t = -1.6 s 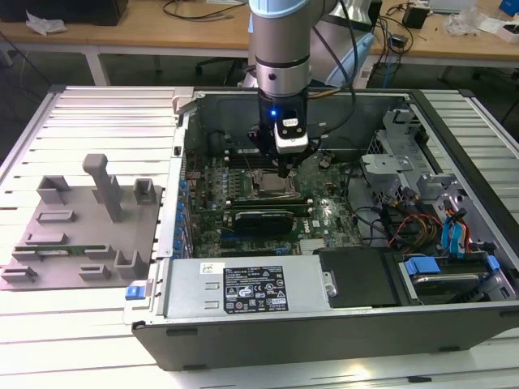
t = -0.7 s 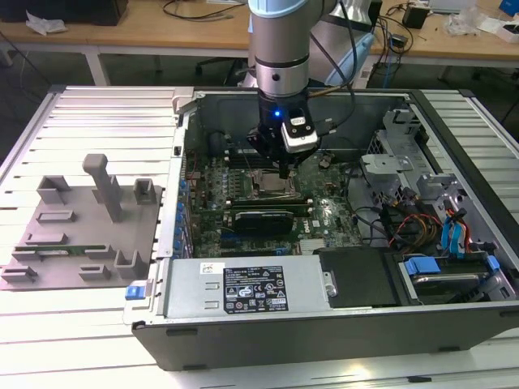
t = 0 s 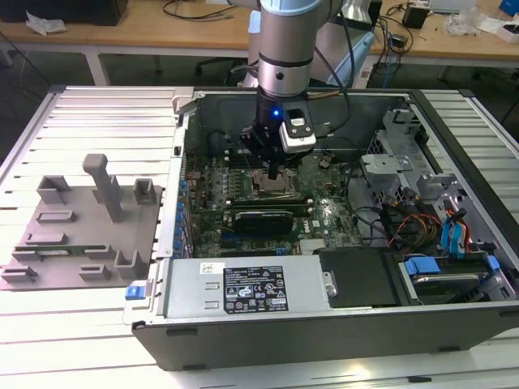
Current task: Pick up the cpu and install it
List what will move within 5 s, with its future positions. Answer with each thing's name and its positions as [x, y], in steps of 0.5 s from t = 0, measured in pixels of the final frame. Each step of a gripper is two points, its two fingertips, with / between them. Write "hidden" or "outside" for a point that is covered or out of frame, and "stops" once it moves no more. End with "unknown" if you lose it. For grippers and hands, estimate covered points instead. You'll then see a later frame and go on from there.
gripper: [273, 178]/[273, 178] [273, 178]/[273, 178] [275, 178]/[274, 178] [275, 178]/[275, 178] [275, 177]/[274, 177] [272, 179]/[271, 179] [265, 180]/[265, 180] [261, 182]/[261, 182] [258, 184]/[258, 184] stops

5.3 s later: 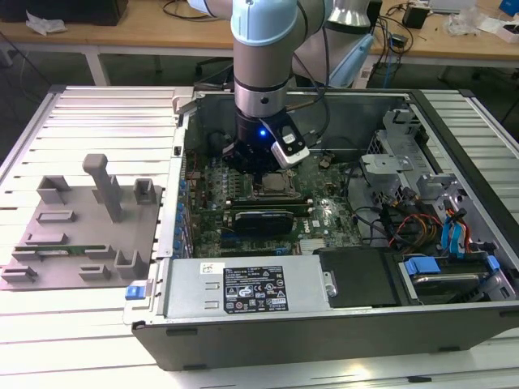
gripper: [257, 186]/[257, 186] [257, 186]/[257, 186] [257, 183]/[257, 183] [258, 179]/[257, 179] [258, 176]/[258, 176] [269, 176]/[269, 176] [274, 174]/[274, 174] [274, 174]/[274, 174] [274, 174]/[274, 174] [274, 174]/[274, 174] [275, 168]/[275, 168]

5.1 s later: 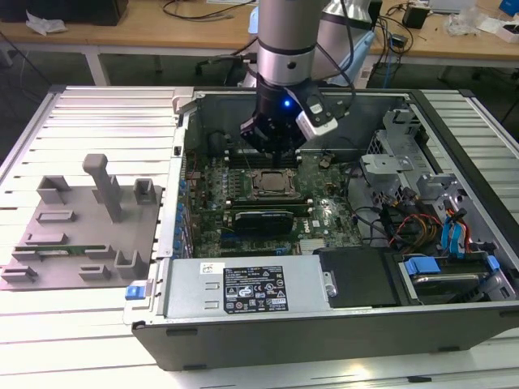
gripper: [275, 166]/[275, 166] [276, 161]/[275, 161] [275, 161]/[275, 161] [269, 161]/[269, 162] [256, 162]/[256, 162] [247, 162]/[247, 162] [239, 162]/[239, 162] [232, 159]/[232, 159] [231, 150]/[231, 150] stops

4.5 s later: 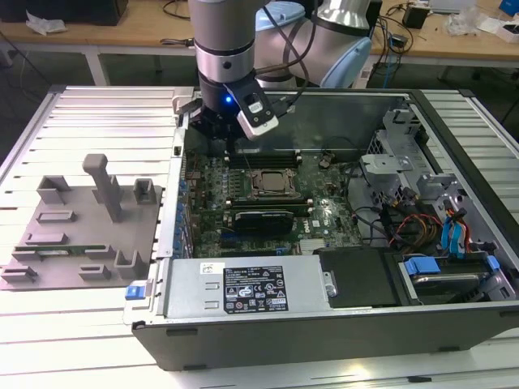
metal CPU socket lever: [245, 158] [245, 158] [245, 158] [248, 157] [254, 158] [263, 160] [267, 161] stops
gripper: [231, 151]/[231, 151] [231, 148]/[231, 148] [233, 147]/[233, 147] [240, 148]/[239, 148] [249, 148]/[249, 148] [259, 148]/[258, 148] [270, 148]/[270, 148] [286, 148]/[285, 148] [297, 149]/[297, 149] [305, 149]/[304, 149] [302, 151]/[302, 151]

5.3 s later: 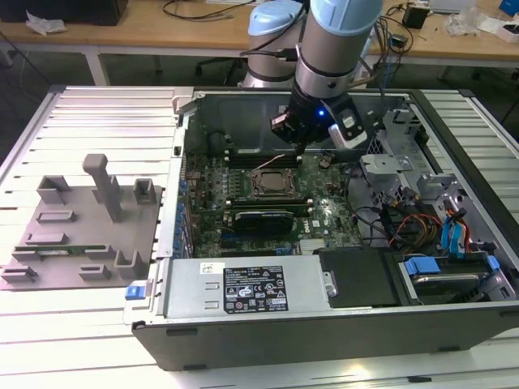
gripper: [298, 152]/[298, 152] [293, 152]/[293, 152] [290, 153]/[290, 153] [279, 154]/[278, 154] [279, 157]/[278, 157] [275, 158]/[274, 158] [272, 160]/[272, 161] stops

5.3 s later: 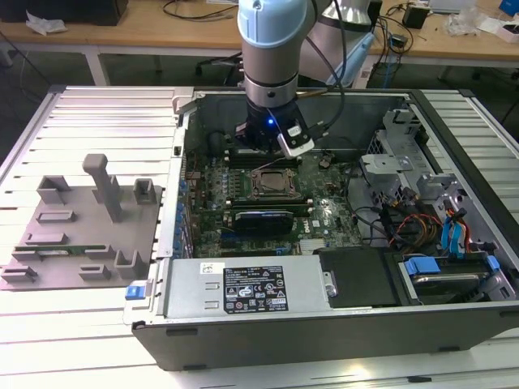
gripper: [271, 160]/[270, 160] [271, 165]/[271, 165] [272, 166]/[272, 166] [272, 165]/[272, 165] [273, 164]/[272, 164] [273, 163]/[273, 163] [273, 163]/[273, 163] [274, 166]/[274, 166] stops

